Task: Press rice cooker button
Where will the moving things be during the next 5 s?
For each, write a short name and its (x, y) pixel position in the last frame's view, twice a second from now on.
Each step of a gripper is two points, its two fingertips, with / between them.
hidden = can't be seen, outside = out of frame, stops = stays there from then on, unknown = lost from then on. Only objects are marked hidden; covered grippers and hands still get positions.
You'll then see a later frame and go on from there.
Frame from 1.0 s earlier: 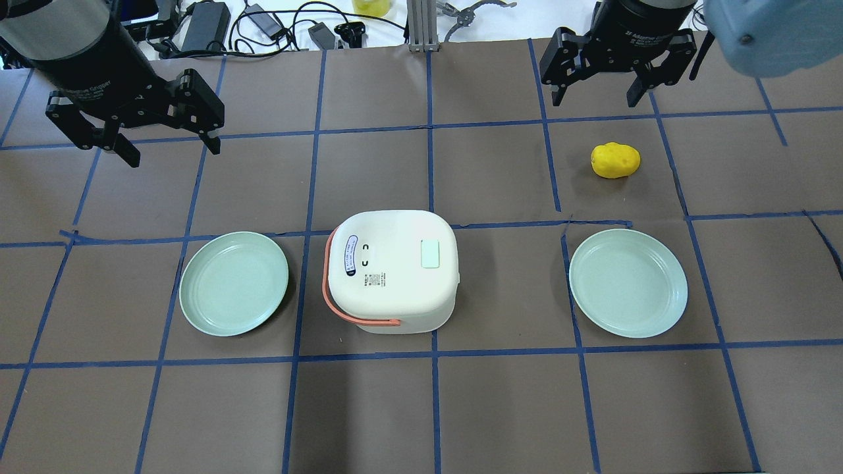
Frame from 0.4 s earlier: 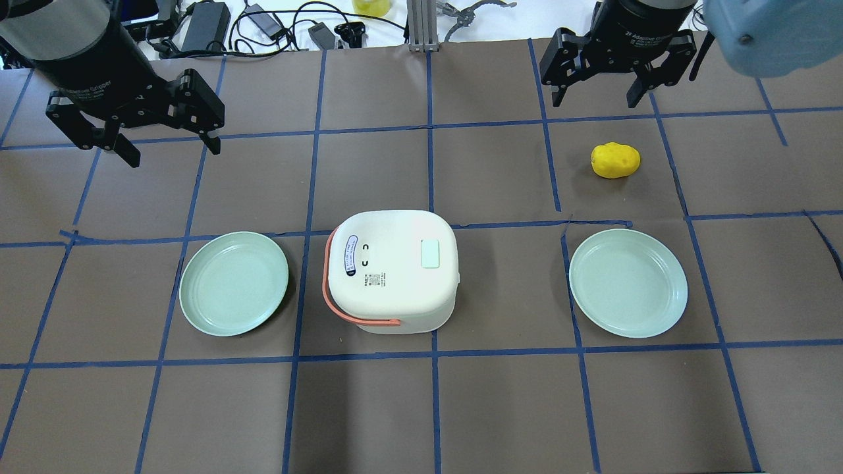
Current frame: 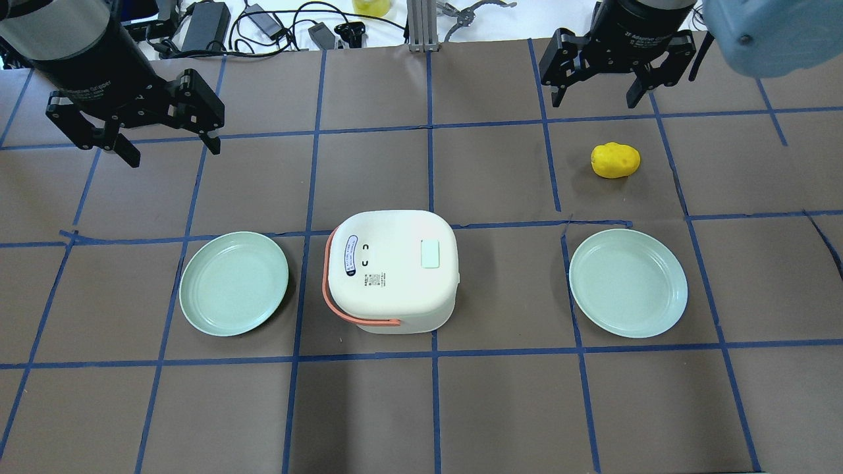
robot's right gripper: (558, 100)/(627, 102) (557, 100)/(627, 102) (557, 100)/(626, 101) (554, 100)/(620, 103) (526, 120)/(586, 128) (487, 163)/(500, 165) (451, 195)/(451, 195) (440, 228)/(440, 228) (438, 241)/(438, 241) (433, 247)/(434, 247) (432, 247)/(433, 248)

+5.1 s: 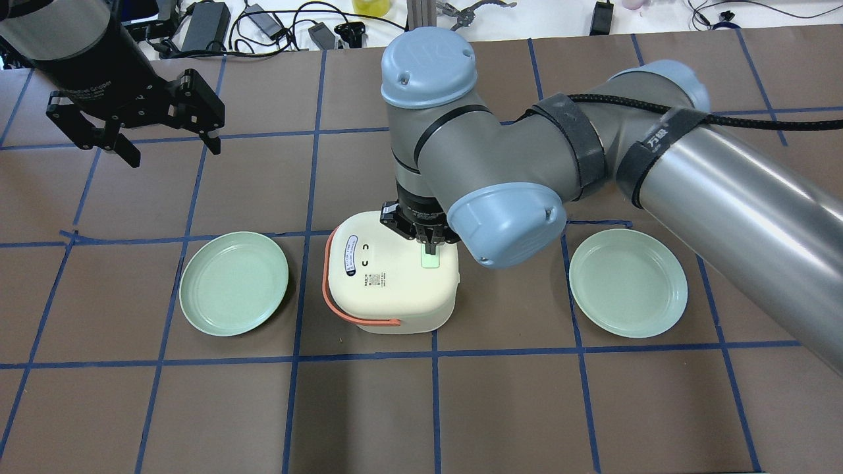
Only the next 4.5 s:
robot's right gripper: (432, 247)/(432, 247) (433, 249)/(433, 249) (434, 252)/(434, 252) (433, 247)/(433, 247) (433, 213)/(434, 213) (473, 159)/(511, 160) (542, 118)/(611, 115) (589, 95)/(663, 92) (584, 95)/(659, 94) (580, 99)/(654, 99)

